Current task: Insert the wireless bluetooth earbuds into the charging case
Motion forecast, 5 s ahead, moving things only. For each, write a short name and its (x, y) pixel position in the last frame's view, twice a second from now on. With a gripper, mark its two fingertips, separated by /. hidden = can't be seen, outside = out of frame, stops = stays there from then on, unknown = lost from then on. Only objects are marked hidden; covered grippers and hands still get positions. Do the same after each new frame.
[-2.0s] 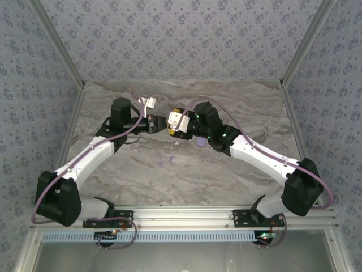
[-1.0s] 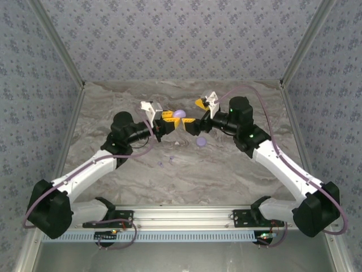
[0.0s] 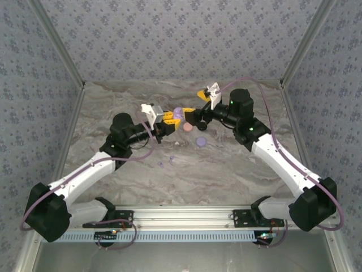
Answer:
purple charging case: (179, 114) (160, 118) (145, 121) (143, 122) (141, 122) (141, 122) (141, 123) (145, 123) (163, 123) (177, 123) (178, 123)
robot's left gripper: (178, 117)/(179, 120) (166, 118)/(168, 120) (143, 124)/(146, 126) (140, 126)/(144, 128) (141, 126)/(144, 128) (141, 126)/(144, 128) (140, 127)/(143, 128) (141, 127)/(144, 129) (162, 128)/(165, 130) (176, 126)/(178, 129) (177, 126)/(179, 128)
robot's right gripper: (184, 109)/(198, 95) (191, 107)/(207, 96) (174, 143)/(184, 140) (169, 156)/(176, 154) (167, 158)/(174, 155) (168, 159)/(173, 157) (169, 158)/(173, 157) (178, 152)/(182, 150) (192, 116)/(196, 115) (187, 115)/(191, 113) (182, 118)/(185, 116)

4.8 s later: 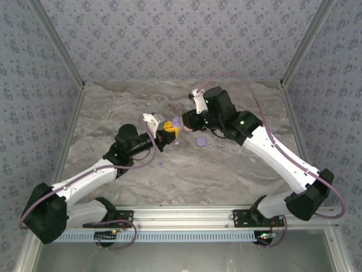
purple charging case: (178, 123) (178, 123) (178, 123) (177, 123) (165, 119) (138, 116) (121, 121) (120, 122) (123, 122) (128, 121) (132, 121)
purple earbud: hidden hidden hidden hidden hidden (141, 117) (123, 121) (122, 122) (126, 122) (130, 122) (134, 121)
robot's left gripper: (177, 126)/(179, 128) (177, 126)/(179, 128) (177, 126)/(179, 128) (177, 125)/(179, 128) (169, 121)/(172, 123) (135, 117)/(138, 117) (121, 123)/(124, 123) (121, 125)/(124, 124) (121, 125)/(124, 125) (122, 125)/(125, 125) (130, 123)/(132, 123)
robot's right gripper: (183, 117)/(187, 116) (180, 118)/(184, 117) (180, 118)/(184, 117) (178, 120)/(183, 118) (180, 119)/(190, 115) (170, 150)/(180, 146) (157, 162)/(165, 157) (156, 165)/(164, 159) (158, 165)/(162, 161) (160, 164)/(163, 161) (169, 139)/(172, 137)

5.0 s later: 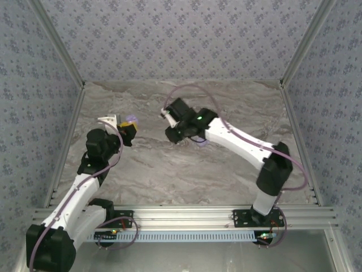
purple charging case: (132, 121) (166, 121) (180, 124) (180, 124) (180, 124) (180, 124) (180, 124) (180, 122) (180, 120) stops
purple earbud: (134, 121) (167, 123) (182, 126) hidden hidden hidden hidden hidden hidden hidden hidden
robot's left gripper: (132, 123)/(134, 123) (166, 124)/(167, 126) (180, 126)/(181, 129) (180, 126)/(182, 128) (180, 126)/(182, 128) (180, 126)/(182, 128) (180, 126)/(182, 128) (180, 123)/(182, 125) stops
robot's right gripper: (170, 135)/(174, 133) (183, 110)/(186, 108) (180, 114)/(183, 112) (179, 119)/(182, 116) (179, 119)/(183, 116) (180, 118)/(183, 115) (178, 119)/(182, 116) (178, 116)/(181, 113) stops

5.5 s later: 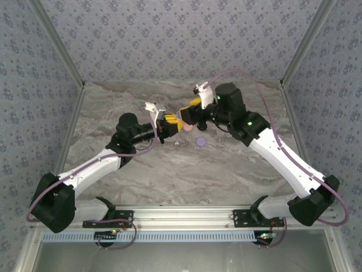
purple charging case: (182, 116) (182, 112) (186, 103) (191, 99) (194, 102) (196, 105) (193, 113) (186, 135) (185, 142) stops
purple earbud: hidden (185, 112) (189, 103) hidden hidden hidden hidden hidden hidden hidden hidden
purple earbud: (179, 116) (180, 110) (184, 104) hidden hidden hidden hidden hidden hidden hidden hidden
robot's left gripper: (181, 119)/(182, 122) (181, 112)/(182, 115) (187, 101)/(188, 104) (190, 102)/(192, 105) (192, 103)/(193, 106) (195, 106)/(196, 109) (191, 113)/(193, 116) (183, 137)/(185, 138) (184, 144)/(186, 144) (177, 143)/(184, 142) (152, 119)/(168, 119)
robot's right gripper: (181, 111)/(190, 104) (195, 102)/(212, 92) (198, 101)/(216, 91) (189, 105)/(204, 97) (185, 105)/(196, 96) (192, 114)/(203, 101) (219, 108)/(241, 101) (229, 108)/(250, 107) (226, 109)/(247, 108) (226, 109)/(247, 108) (235, 115)/(256, 116)

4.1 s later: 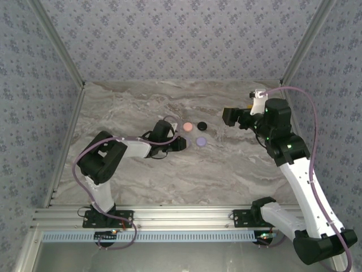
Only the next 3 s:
robot's left gripper: (183, 144)/(186, 144) (174, 140)/(182, 139) (143, 116)/(161, 116) (107, 126)/(128, 123) (104, 130)/(125, 129) (106, 134)/(125, 134) (103, 130)/(122, 128)
robot's right gripper: (226, 109)/(247, 108) (227, 109)/(248, 108) (239, 117)/(260, 119) (250, 135)/(269, 141) (245, 131)/(264, 134) (245, 129)/(264, 132) (242, 129)/(262, 131)

